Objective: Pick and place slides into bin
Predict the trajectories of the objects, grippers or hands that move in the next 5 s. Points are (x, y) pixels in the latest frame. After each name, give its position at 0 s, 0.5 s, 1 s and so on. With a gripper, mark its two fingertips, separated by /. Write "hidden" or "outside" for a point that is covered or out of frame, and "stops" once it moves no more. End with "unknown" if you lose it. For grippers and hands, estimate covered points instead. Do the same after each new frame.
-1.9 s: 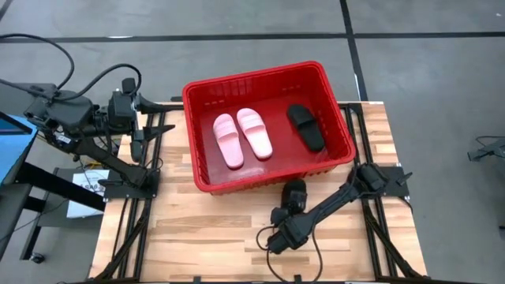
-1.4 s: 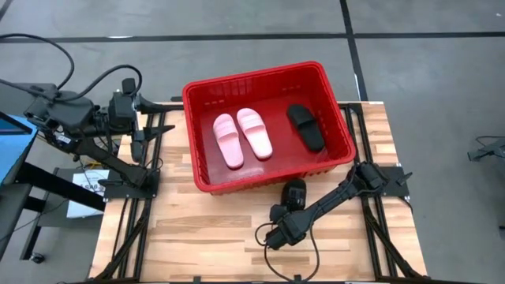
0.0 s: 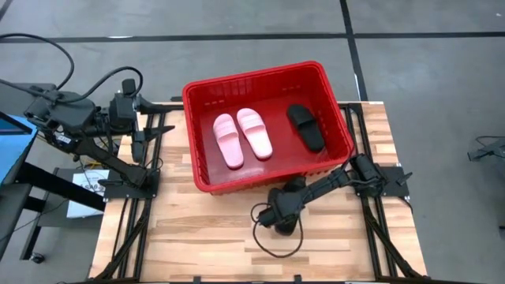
black slide sandal: (290, 206) (287, 235) (281, 225) (279, 172) (285, 126) (285, 107) (282, 119) (279, 126) stops
robot's right gripper: (294, 195)/(295, 194) (287, 216)/(287, 216) (278, 218)/(278, 218) (286, 118)/(286, 118) (294, 74)/(294, 74) (280, 94)/(280, 94) (280, 109)/(280, 109) (274, 115)/(274, 115) (273, 118)/(273, 118) (275, 116)/(275, 115) (276, 120)/(275, 114)

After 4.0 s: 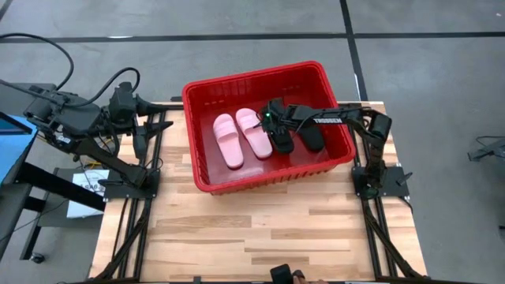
robot's left gripper: (170, 110)/(174, 123) (170, 110)/(174, 123) (170, 110)/(174, 123) (171, 111)/(174, 124) (171, 111)/(174, 124) (170, 110)/(174, 123) (139, 72)/(144, 87) (136, 101)/(136, 117) (170, 149)/(166, 162) (184, 169)/(180, 180) (190, 182)/(184, 192)
robot's right gripper: (274, 119)/(274, 119) (275, 116)/(275, 115) (276, 119)/(275, 114) (276, 121)/(275, 113) (279, 125)/(277, 117) (273, 114)/(272, 106) (293, 57)/(302, 47) (318, 83)/(324, 74) (326, 161)/(319, 148) (356, 199)/(345, 189) (375, 220)/(363, 213)

